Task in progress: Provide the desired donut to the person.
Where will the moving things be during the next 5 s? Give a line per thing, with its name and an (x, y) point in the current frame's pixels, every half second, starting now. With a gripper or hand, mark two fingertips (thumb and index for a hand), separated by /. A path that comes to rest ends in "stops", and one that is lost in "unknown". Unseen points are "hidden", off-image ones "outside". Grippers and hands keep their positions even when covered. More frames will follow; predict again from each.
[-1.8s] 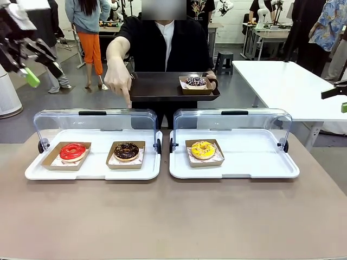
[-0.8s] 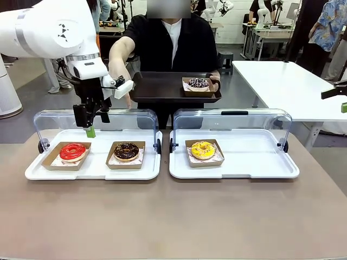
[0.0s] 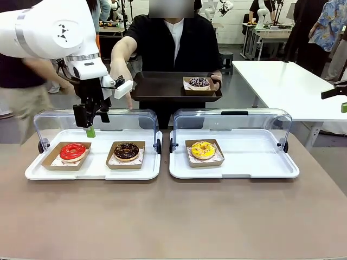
hand on the left: (131, 91)/(131, 109) (132, 91)/(131, 109) (132, 90)/(131, 108) (133, 89)/(132, 107) (134, 88)/(132, 106) (134, 88)/(132, 106) (133, 89)/(132, 107) (134, 89)/(132, 107) (134, 90)/(133, 107) (135, 89)/(133, 107) (136, 85)/(135, 102)
robot's left gripper: (93, 137)/(107, 123) (101, 149)/(113, 133) (106, 161)/(115, 144) (109, 168)/(116, 152) (109, 168)/(117, 152) (109, 168)/(117, 152) (110, 168)/(117, 152) (111, 170)/(117, 155) (111, 168)/(116, 152) (110, 166)/(115, 151) (108, 169)/(113, 154)

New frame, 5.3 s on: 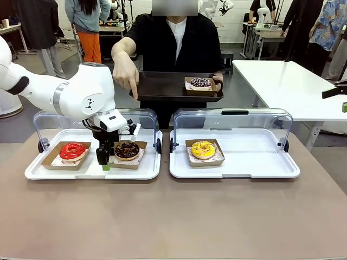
chocolate donut in paper box: (127, 154) (126, 154) (125, 153) (123, 153) (115, 154) (97, 139) (98, 105) (108, 90) (110, 89) (110, 89) (114, 84)
black serving tray with handles: (177, 87) (177, 87) (177, 88) (176, 88) (175, 87) (175, 87) (171, 85) (167, 90) (165, 97) stops
white-sprinkled donut in paper box: (201, 87) (201, 87) (201, 87) (200, 88) (199, 87) (199, 87) (197, 84) (195, 90) (196, 97) stops
hand on the left: (137, 83)/(136, 99) (138, 82)/(135, 95) (140, 81)/(134, 90) (140, 80)/(133, 87) (139, 79)/(132, 86) (140, 77)/(132, 86) (136, 75)/(127, 85) (129, 79)/(119, 86) (126, 82)/(116, 89) stops
hand on the right: (213, 77)/(219, 88) (213, 78)/(219, 89) (212, 78)/(219, 89) (212, 78)/(218, 89) (211, 77)/(217, 88) (212, 76)/(218, 88) (212, 69)/(216, 85) (210, 71)/(217, 87) (210, 77)/(219, 87) stops
robot's left gripper: (109, 168)/(111, 161) (110, 165)/(111, 164) (110, 164)/(111, 164) (110, 164)/(111, 164) (101, 158)/(101, 158) (74, 142)/(74, 142) (72, 109)/(72, 109) (88, 89)/(88, 88) (89, 89)/(89, 89) (89, 89)/(89, 89) (93, 86)/(93, 86)

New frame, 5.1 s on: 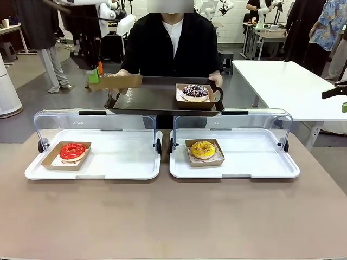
chocolate donut in paper box: (115, 82) (134, 72) (143, 79) (144, 83) (145, 86) (146, 87) (145, 90) stops
hand on the right: (209, 77)/(219, 87) (209, 77)/(219, 86) (210, 76)/(219, 86) (209, 76)/(218, 85) (209, 76)/(218, 85) (209, 75)/(217, 85) (208, 76)/(217, 85) (207, 76)/(216, 85) (203, 75)/(213, 85) (200, 75)/(210, 86) (199, 75)/(210, 88)
robot's left gripper: (96, 81)/(96, 81) (120, 72)/(120, 72) (129, 77)/(130, 77) (130, 82)/(130, 82) (131, 86)/(131, 86) (129, 86)/(137, 79) (129, 87)/(137, 81) (129, 84)/(137, 77) (128, 76)/(136, 68) (117, 63)/(125, 54) (95, 94)/(104, 80)

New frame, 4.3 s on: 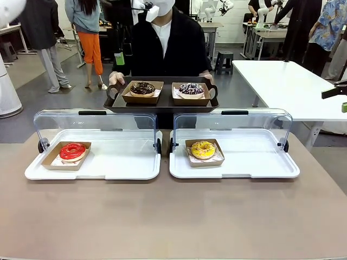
chocolate donut in paper box: (143, 92) (144, 90) (145, 89) (161, 86) (200, 83) (239, 79) (262, 82) (281, 87) (294, 90) (299, 93) (303, 95)
black serving tray with handles: (161, 95) (162, 93) (162, 91) (176, 88) (210, 83) (243, 77) (263, 80) (278, 85) (290, 89) (295, 91) (299, 93)
white-sprinkled donut in paper box: (191, 94) (191, 92) (190, 90) (201, 86) (228, 79) (255, 72) (268, 74) (276, 78) (283, 82) (289, 84) (293, 86)
hand on the left: (123, 83)/(113, 90) (124, 83)/(115, 91) (126, 82)/(116, 91) (141, 81)/(134, 90) (177, 80)/(176, 89) (213, 79)/(217, 87) (241, 84)/(246, 91) (268, 90)/(272, 97) (286, 95)/(290, 101) (291, 98)/(296, 104) (295, 100)/(300, 106)
hand on the right: (200, 75)/(210, 85) (200, 75)/(210, 87) (199, 75)/(210, 90) (204, 73)/(215, 88) (218, 70)/(226, 80) (232, 67)/(236, 72) (243, 69)/(247, 73) (253, 73)/(257, 77) (262, 76)/(264, 80) (267, 78)/(266, 81) (272, 79)/(268, 83)
robot's left gripper: (122, 65)/(130, 56) (106, 78)/(115, 66) (84, 108)/(91, 91) (84, 106)/(92, 89) (85, 106)/(92, 90) (85, 106)/(92, 90) (84, 103)/(91, 87) (49, 81)/(61, 70) (4, 93)/(16, 83) outside outside/(3, 101)

